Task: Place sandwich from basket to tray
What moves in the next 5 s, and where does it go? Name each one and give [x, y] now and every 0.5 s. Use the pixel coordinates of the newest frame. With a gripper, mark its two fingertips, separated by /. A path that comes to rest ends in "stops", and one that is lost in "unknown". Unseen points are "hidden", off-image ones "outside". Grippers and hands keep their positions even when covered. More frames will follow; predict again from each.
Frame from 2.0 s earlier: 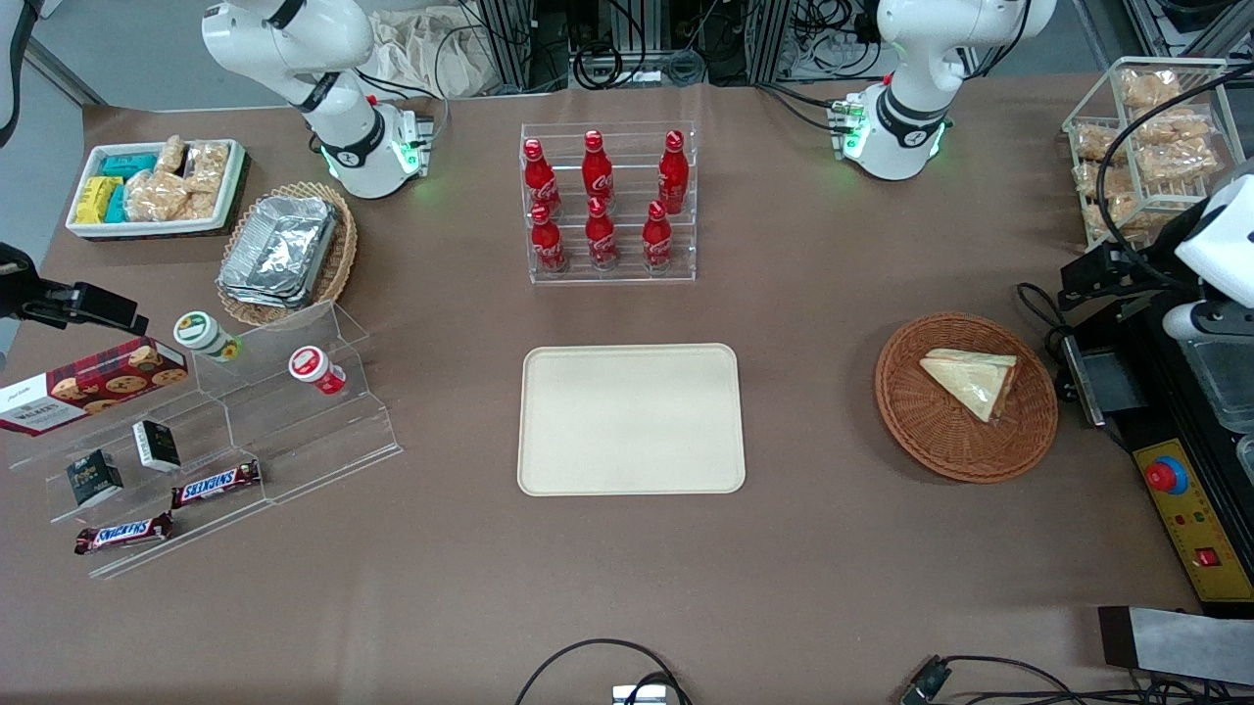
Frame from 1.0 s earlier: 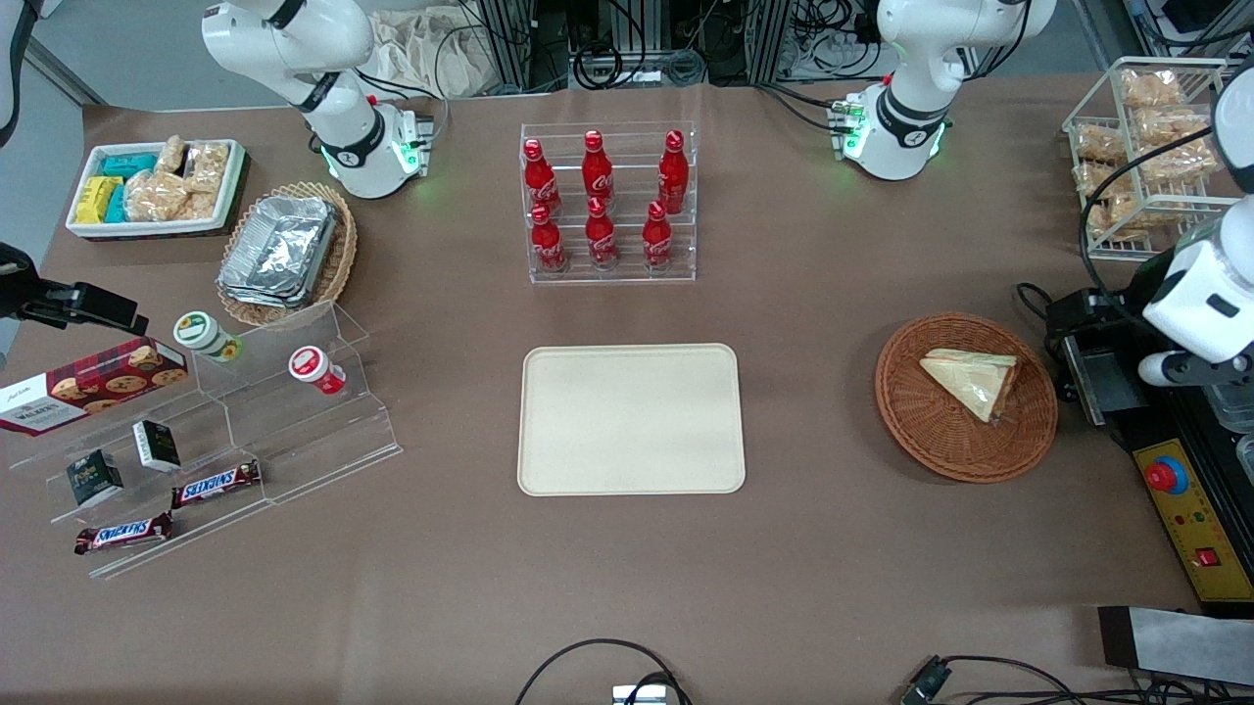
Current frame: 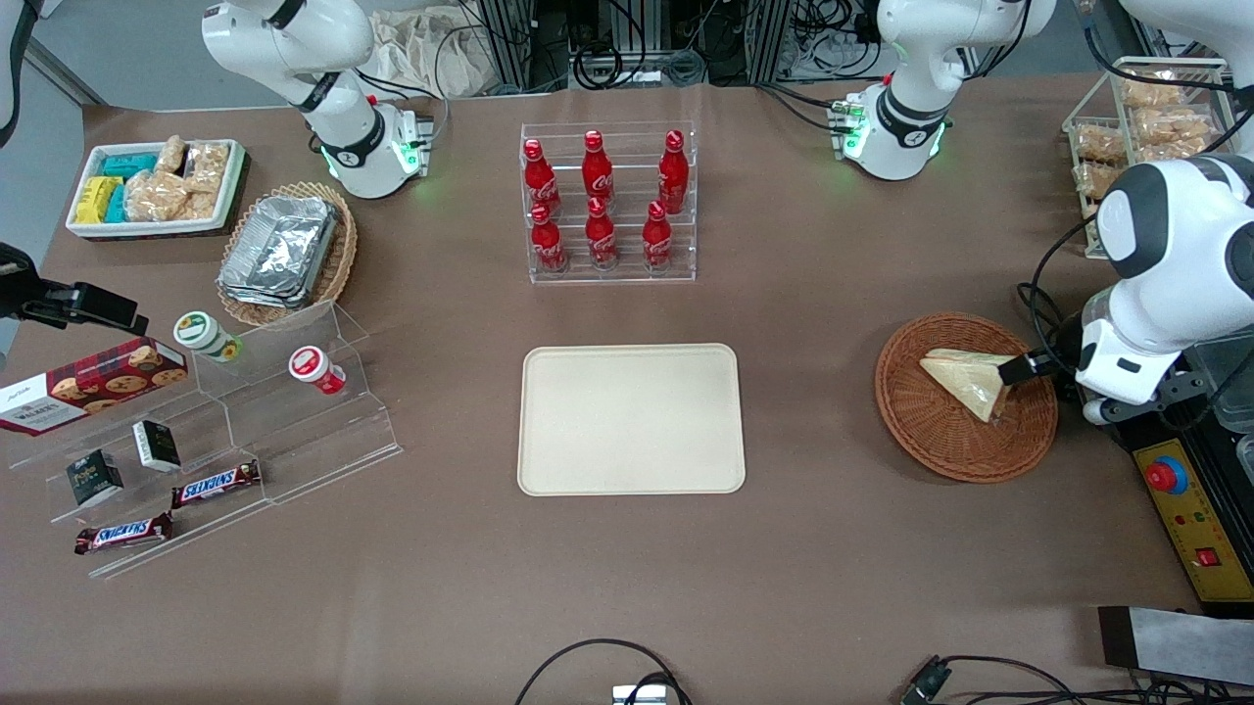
wrapped triangular sandwich: [974, 382] [974, 382] [974, 382] [974, 382] [972, 382] [970, 382] [966, 388] [956, 393] [929, 388] [879, 375] [825, 363]
gripper: [1006, 378]/[1063, 358] [1018, 373]/[1062, 346] [1001, 378]/[1038, 348] [988, 380]/[1021, 350] [981, 388]/[1012, 358] [981, 385]/[994, 372] [980, 387]/[987, 381] [973, 392]/[980, 388] [945, 389]/[953, 386] [891, 372]/[900, 370] [828, 350]/[839, 349]

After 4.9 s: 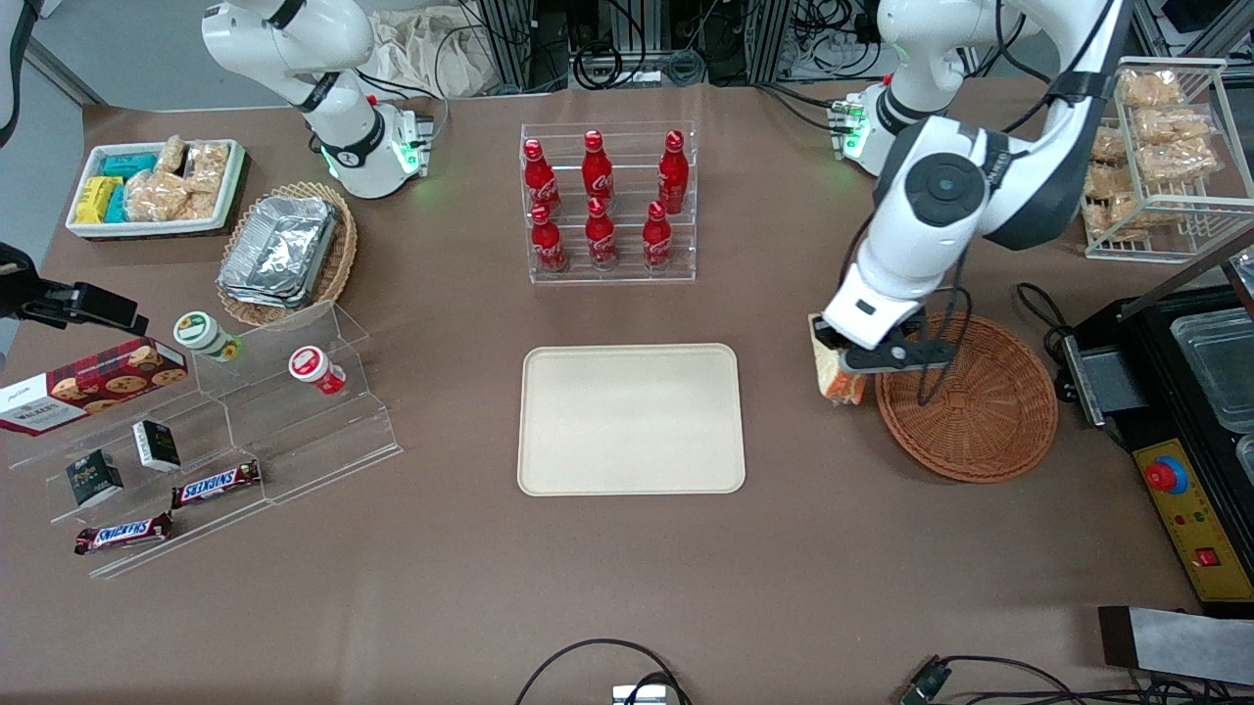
wrapped triangular sandwich: [839, 362] [784, 366] [746, 378] [709, 390] [702, 390] [697, 390] [691, 391] [690, 392] [690, 392] hidden hidden
gripper: [844, 355]/[854, 354] [789, 353]/[801, 352] [735, 370]/[748, 370] [707, 381]/[720, 382] [701, 387]/[713, 388] [704, 396]/[715, 396] [683, 392]/[695, 392] [679, 394]/[706, 394] [672, 398]/[724, 397] [681, 414]/[735, 409] [703, 426]/[760, 417]

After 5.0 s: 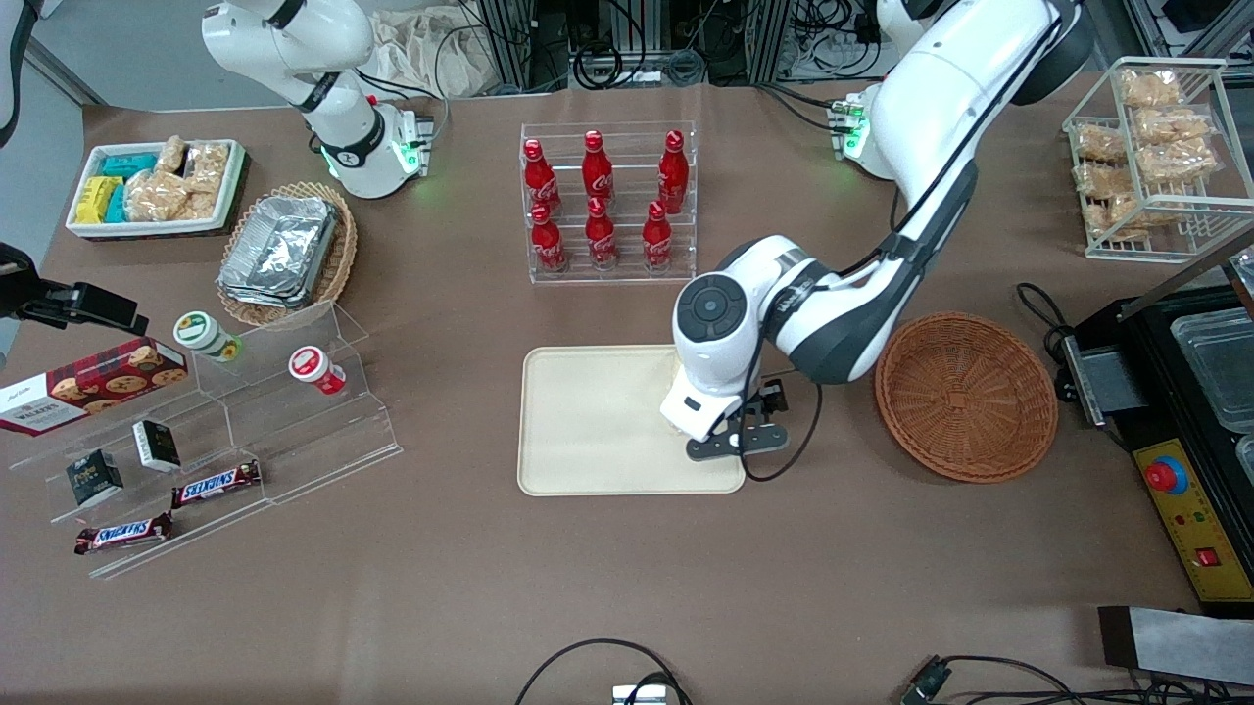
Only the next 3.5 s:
gripper: [705, 427]/[763, 417] [751, 438]/[814, 421] [810, 446]/[876, 424] [881, 429]/[953, 413] [977, 397]/[1055, 390] [1053, 345]/[1138, 344] [1079, 282]/[1167, 282] [1086, 244]/[1176, 245]

